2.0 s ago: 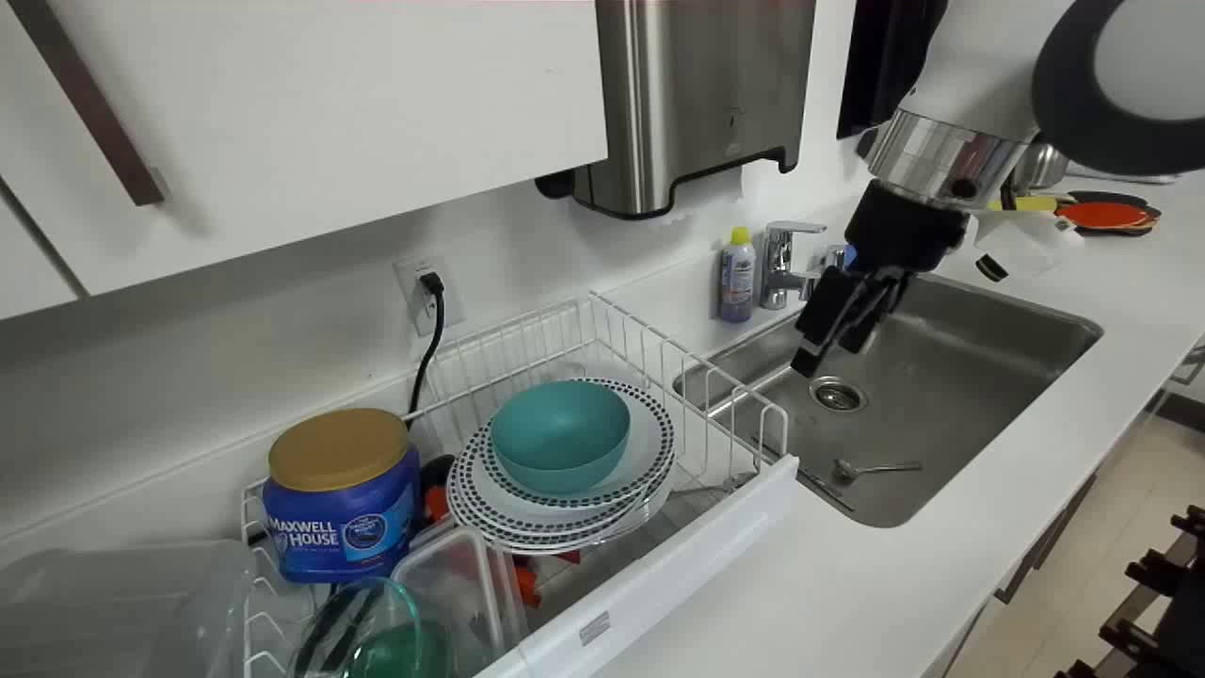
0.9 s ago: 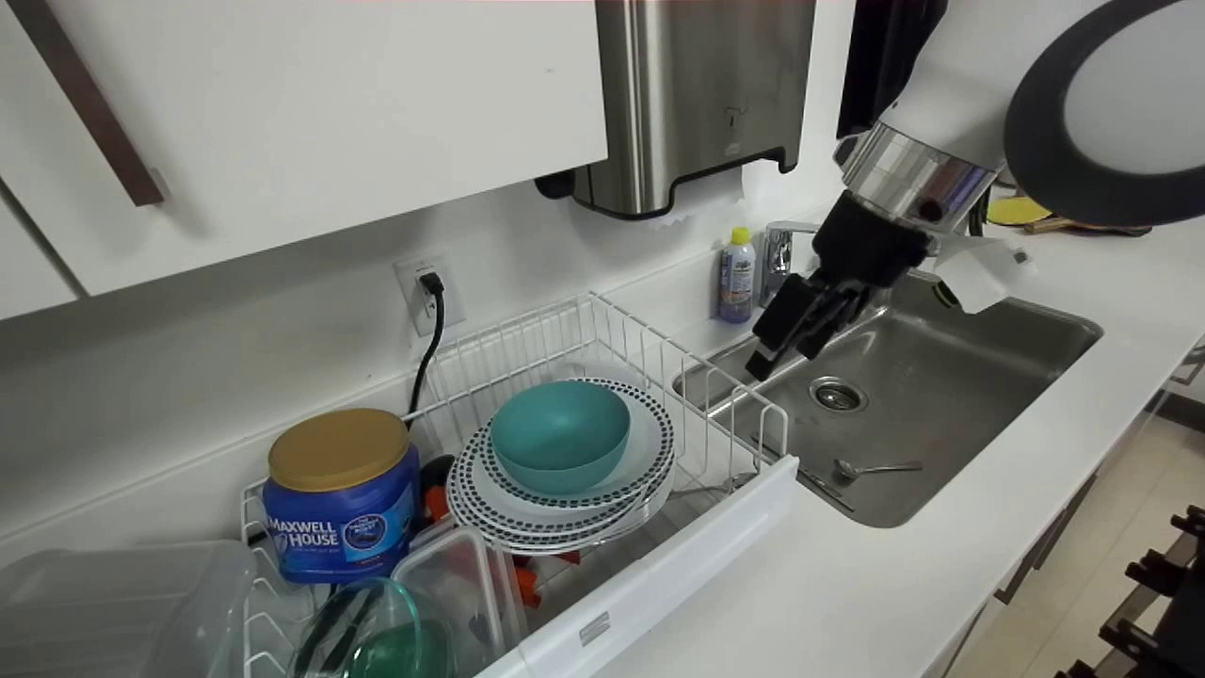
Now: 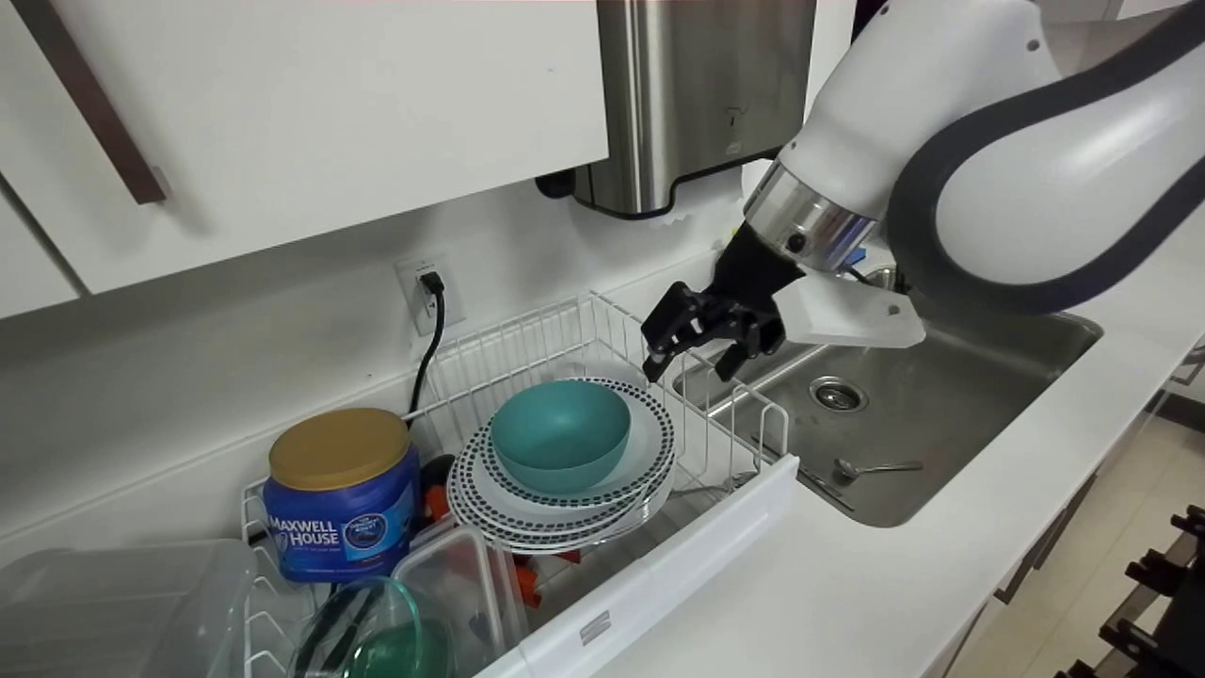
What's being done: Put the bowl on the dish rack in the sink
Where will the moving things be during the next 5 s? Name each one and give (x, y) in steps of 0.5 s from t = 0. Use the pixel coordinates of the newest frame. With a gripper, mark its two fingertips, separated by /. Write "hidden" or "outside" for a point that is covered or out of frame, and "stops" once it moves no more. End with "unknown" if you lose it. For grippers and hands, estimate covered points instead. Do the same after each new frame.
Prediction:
teal bowl: (559, 437) (559, 437) (559, 437) (559, 437) (559, 437) (554, 439) (539, 445) (530, 439) (547, 400) (576, 369) (638, 312)
gripper: (719, 372)/(654, 373) (681, 385)/(612, 378) (675, 392)/(606, 385) (670, 406)/(598, 400) (657, 422)/(587, 418) (640, 441)/(589, 439) (613, 444)/(601, 444) (602, 436)/(599, 436) (616, 392)/(613, 392) (646, 364)/(643, 364) (705, 303)/(702, 303)

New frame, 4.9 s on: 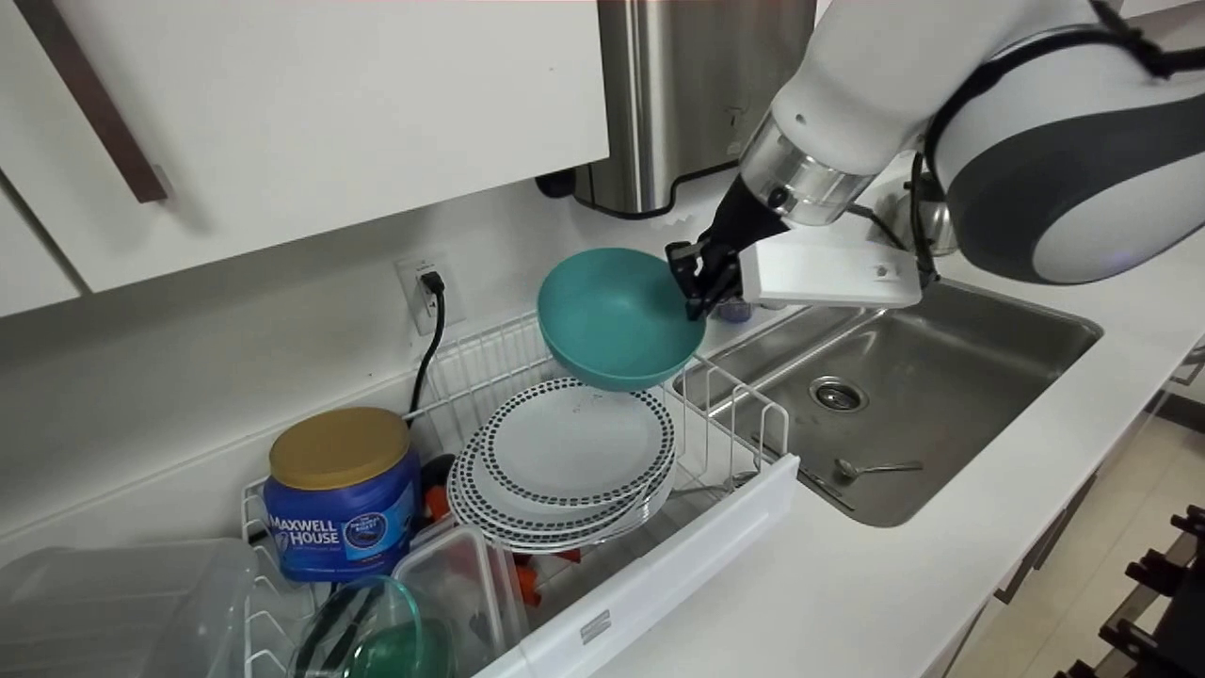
teal bowl: (621, 318) (743, 274) (791, 260) (833, 248) (875, 206) (893, 194) (903, 197) (913, 217) (918, 242) (924, 263) (930, 294)
gripper: (692, 314)/(689, 314) (818, 260)/(814, 260) (894, 255)/(891, 256) (907, 238)/(903, 239) (946, 183)/(942, 184) (960, 169)/(957, 170) (958, 165)/(955, 166) (963, 186)/(961, 187) (965, 224)/(963, 225) (967, 227)/(964, 228) (973, 273)/(971, 274)

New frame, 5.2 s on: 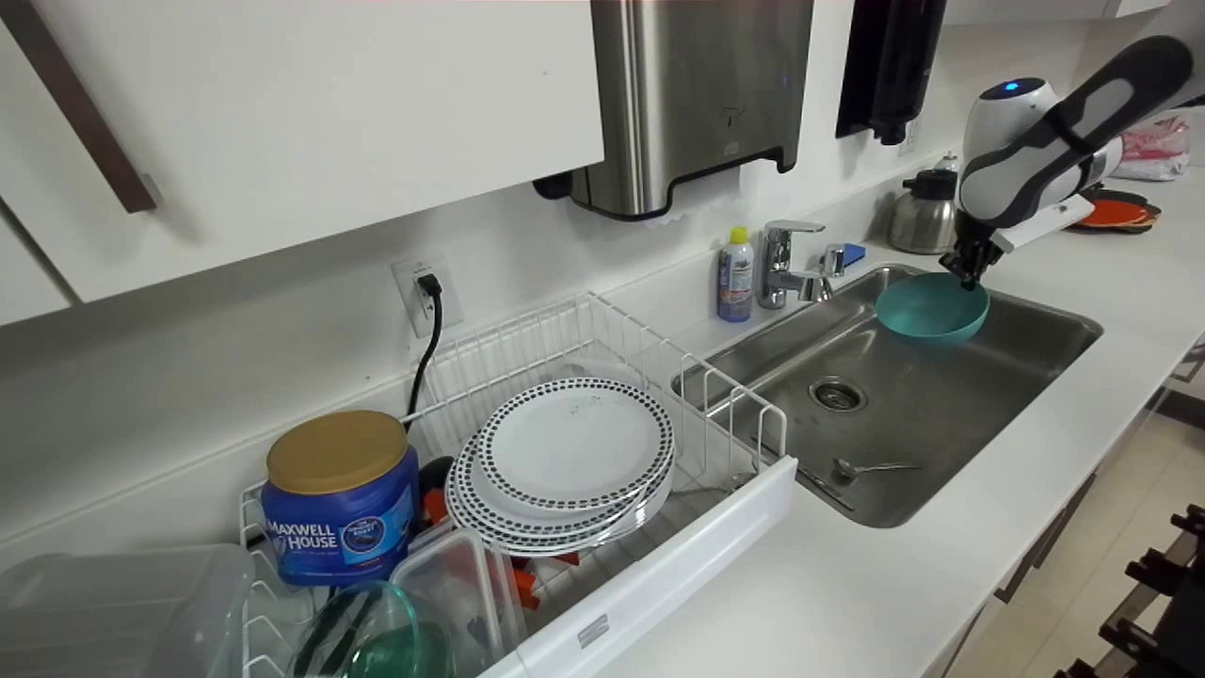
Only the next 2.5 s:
teal bowl: (932, 309) (918, 321) (904, 334) (901, 342) (907, 347) (909, 350)
gripper: (970, 286)/(969, 287) (941, 311)/(940, 312) (933, 317)/(932, 318) (933, 326)/(931, 327) (947, 320)/(936, 326) (991, 284)/(959, 302)

